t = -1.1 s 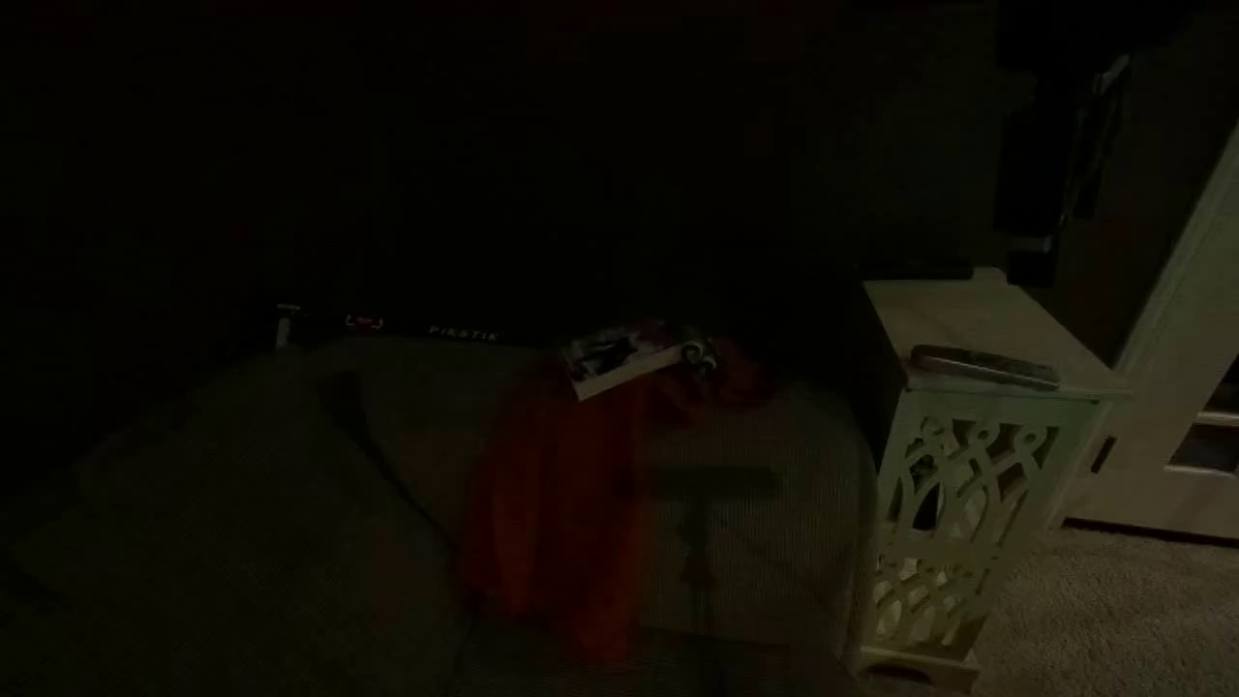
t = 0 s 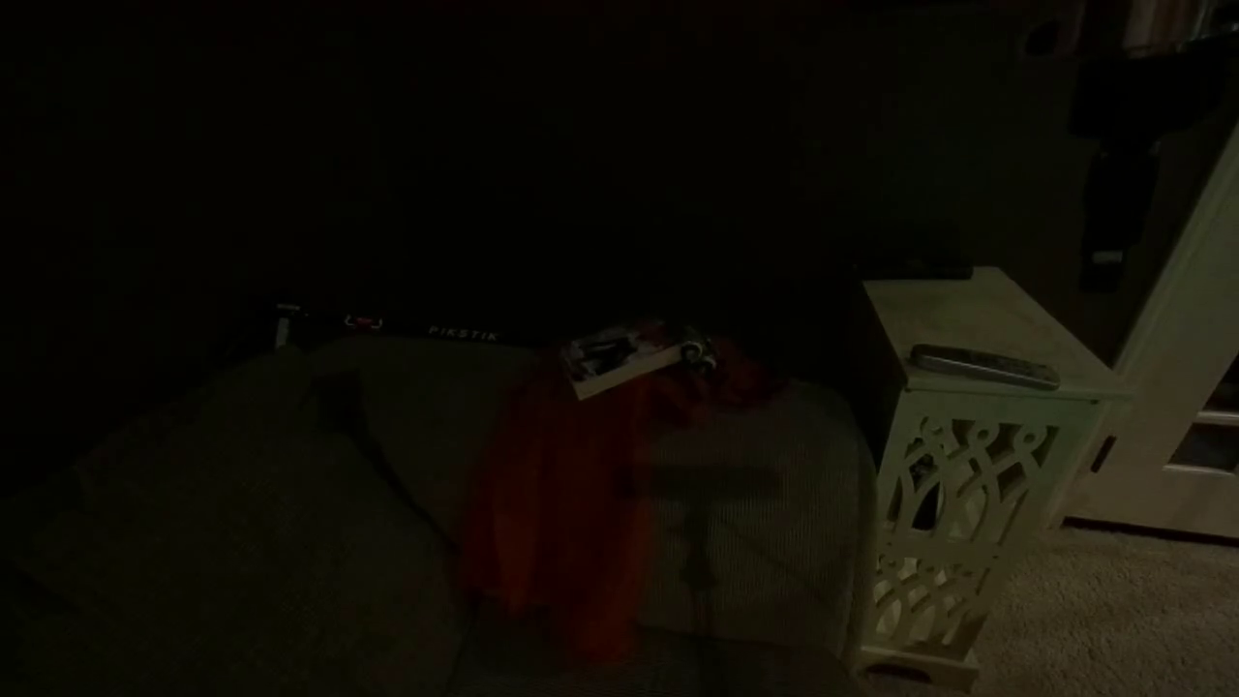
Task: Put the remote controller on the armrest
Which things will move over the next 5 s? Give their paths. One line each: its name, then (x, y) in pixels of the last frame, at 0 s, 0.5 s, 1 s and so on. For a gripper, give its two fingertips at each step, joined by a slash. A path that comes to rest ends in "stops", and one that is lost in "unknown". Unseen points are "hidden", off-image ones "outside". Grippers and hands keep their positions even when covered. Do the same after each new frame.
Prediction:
silver remote controller: (983, 366) (983, 366) (983, 366) (983, 366) (983, 366) (983, 366) (983, 366) (981, 364) (975, 363) (958, 336) (945, 322)
gripper: (1092, 254)/(1091, 288) (1072, 240)/(1062, 274) (1073, 286)/(1049, 324) (1066, 302)/(1043, 339) (1031, 314)/(1027, 351) (1000, 336)/(996, 372) (986, 341)/(985, 375) (977, 357)/(979, 379) (979, 367)/(982, 382) (941, 348)/(945, 346) (943, 338)/(950, 331)

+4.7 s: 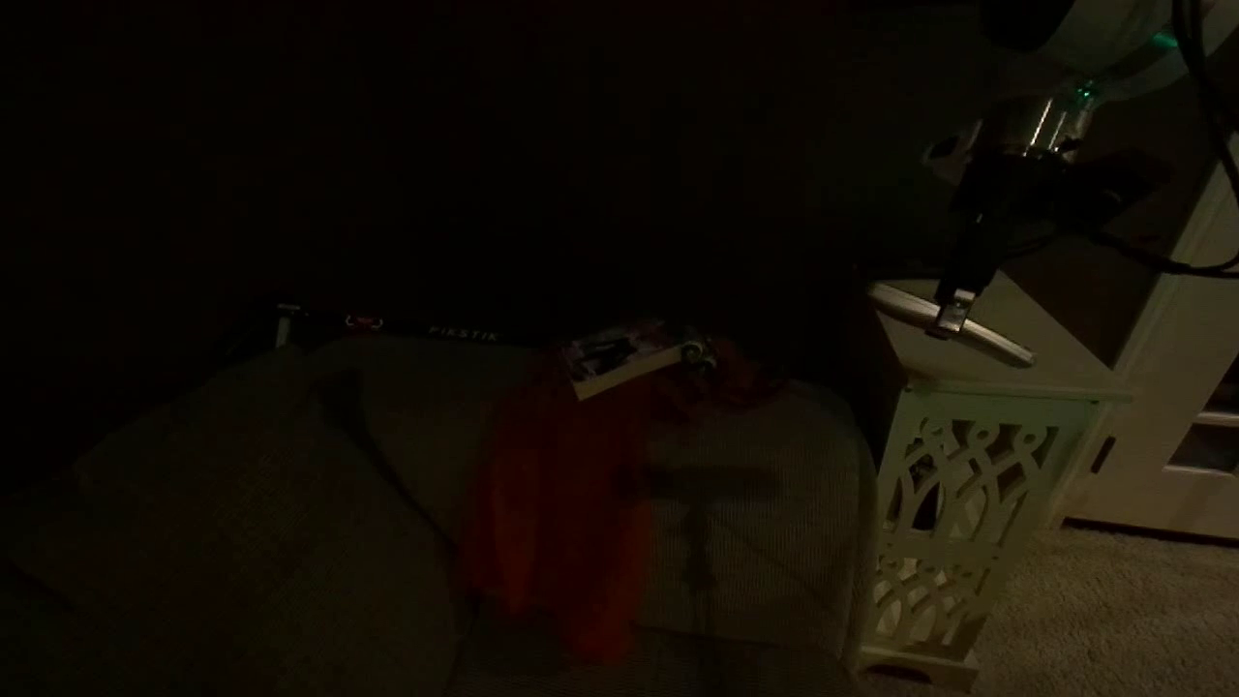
silver remote controller: (951, 323) (939, 323) (887, 345) (866, 357) (823, 355) (793, 356) (771, 358) (751, 369) stops
gripper: (939, 339)/(948, 334) (935, 338)/(933, 330) (880, 360)/(856, 354) (865, 371)/(832, 363) (841, 365)/(804, 353) (809, 363)/(772, 351) (787, 367)/(753, 359) (765, 377)/(732, 371) (761, 386)/(729, 381) (779, 382)/(723, 374) (793, 370)/(732, 363)

